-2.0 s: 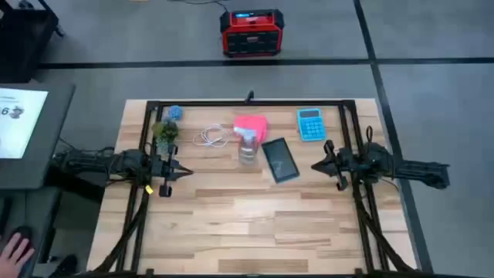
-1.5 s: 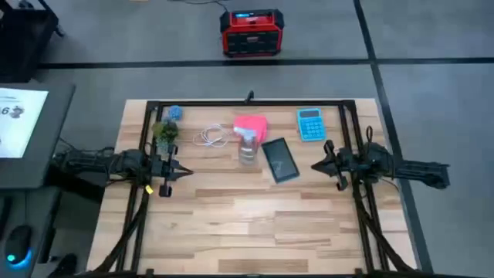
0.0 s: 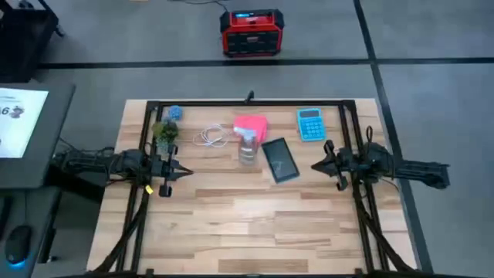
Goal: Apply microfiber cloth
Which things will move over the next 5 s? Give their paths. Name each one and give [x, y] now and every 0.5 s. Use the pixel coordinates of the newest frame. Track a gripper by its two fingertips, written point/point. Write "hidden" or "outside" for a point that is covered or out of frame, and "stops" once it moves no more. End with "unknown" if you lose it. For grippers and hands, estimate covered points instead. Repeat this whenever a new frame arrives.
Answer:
clear spray bottle: [247, 148] [247, 148] [247, 148] [247, 148] [247, 148] [247, 148] [248, 151] [261, 187] [284, 236] [291, 239] [298, 236]
right gripper: [311, 168]/[311, 166] [313, 158]/[313, 156] [307, 157]/[307, 155] [297, 158]/[297, 155] [280, 160]/[278, 149] [255, 146]/[256, 132] [244, 143]/[246, 135] [255, 179]/[257, 175] [278, 227]/[281, 222] [289, 233]/[292, 228] [292, 236]/[295, 224]

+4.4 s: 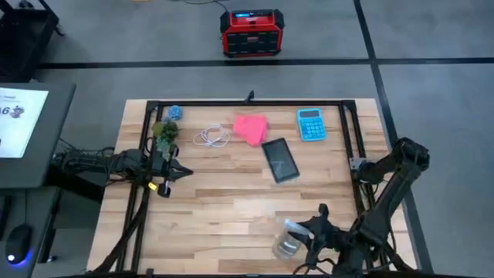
clear spray bottle: [289, 240] [297, 236] stops
pink microfiber cloth: [251, 129] [251, 129] [251, 129] [251, 129] [251, 130] [248, 134] [240, 154] [223, 147] [235, 164] [210, 183] [230, 192]
right gripper: [288, 232]/[291, 228] [292, 236]/[295, 227] [287, 218]/[289, 199] [259, 154]/[262, 135] [249, 141]/[250, 128] [246, 137]/[247, 134] [237, 151]/[238, 148] [223, 143]/[224, 140] [230, 150]/[231, 147] [228, 164]/[229, 161] [252, 184]/[252, 179]

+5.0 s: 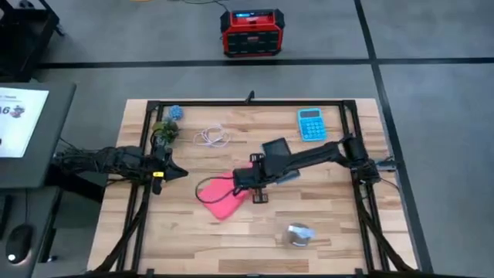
pink microfiber cloth: [230, 192] [231, 193] [232, 193] [234, 192] [226, 203] [218, 204] [216, 203] [216, 202] stops
left gripper: [188, 175]/[188, 172] [193, 182]/[193, 180] [198, 189]/[198, 187] [209, 192]/[210, 190] [200, 199]/[201, 197] [192, 199]/[193, 197] [190, 199]/[191, 197] [190, 200]/[191, 197] stops
right gripper: [252, 184]/[252, 179] [249, 186]/[249, 176] [247, 187]/[246, 174] [249, 181]/[249, 173] [251, 187]/[250, 182] [243, 191]/[243, 187] [243, 192]/[243, 188] [244, 193]/[244, 189] [246, 195]/[245, 189] [249, 199]/[246, 187] [251, 208]/[241, 194]

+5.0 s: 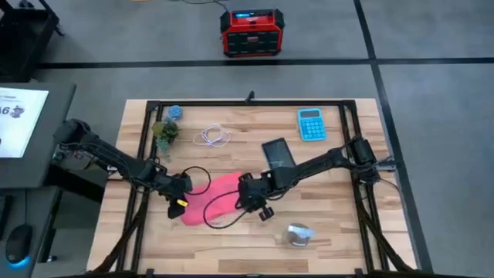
right gripper: [251, 208]/[241, 194] [253, 207]/[241, 193] [254, 208]/[243, 194] [254, 208]/[243, 195] [254, 209]/[242, 195] [253, 210]/[242, 196] [252, 211]/[242, 198] [246, 206]/[235, 193] [236, 191]/[231, 174] [240, 191]/[233, 174] [247, 196]/[237, 180]

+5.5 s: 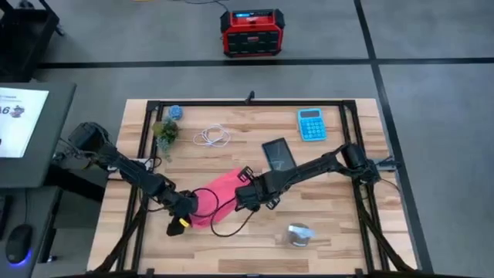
pink microfiber cloth: [219, 198] [219, 198] [218, 200] [218, 202] [218, 205] [217, 207] [215, 209] [214, 209] [216, 205] [217, 203] [218, 201]
left gripper: [191, 212]/[193, 209] [189, 208]/[191, 205] [191, 210]/[193, 207] [192, 213]/[194, 208] [191, 213]/[193, 209] [189, 214]/[191, 209] [188, 214]/[190, 210] [187, 213]/[190, 207] [189, 209]/[193, 198] [189, 207]/[195, 194] [190, 207]/[196, 194]
right gripper: [255, 201]/[241, 185] [255, 203]/[242, 188] [251, 200]/[240, 184] [251, 201]/[243, 188] [247, 192]/[244, 185] [243, 187]/[242, 183] [240, 190]/[240, 186] [237, 191]/[238, 187] [235, 189]/[236, 184] [233, 186]/[235, 180] [231, 184]/[234, 177]

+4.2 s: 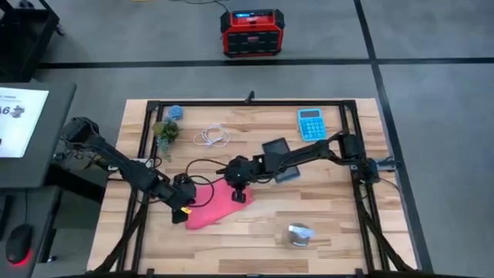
pink microfiber cloth: [217, 204] [217, 202] [218, 201] [219, 200] [219, 198] [222, 195] [224, 195] stops
left gripper: [189, 207]/[194, 195] [189, 207]/[195, 194] [190, 207]/[196, 194] [192, 203]/[198, 191] [198, 200]/[204, 189] [203, 196]/[207, 186] [200, 199]/[203, 189] [193, 211]/[198, 199] [194, 214]/[200, 203] [198, 215]/[203, 204] [199, 209]/[202, 201]
right gripper: [234, 188]/[235, 182] [232, 185]/[235, 179] [231, 183]/[234, 176] [233, 182]/[236, 174] [234, 189]/[235, 183] [234, 199]/[235, 188] [241, 180]/[244, 169] [244, 169]/[248, 160] [244, 169]/[248, 161] [243, 170]/[248, 163] [241, 168]/[244, 162]

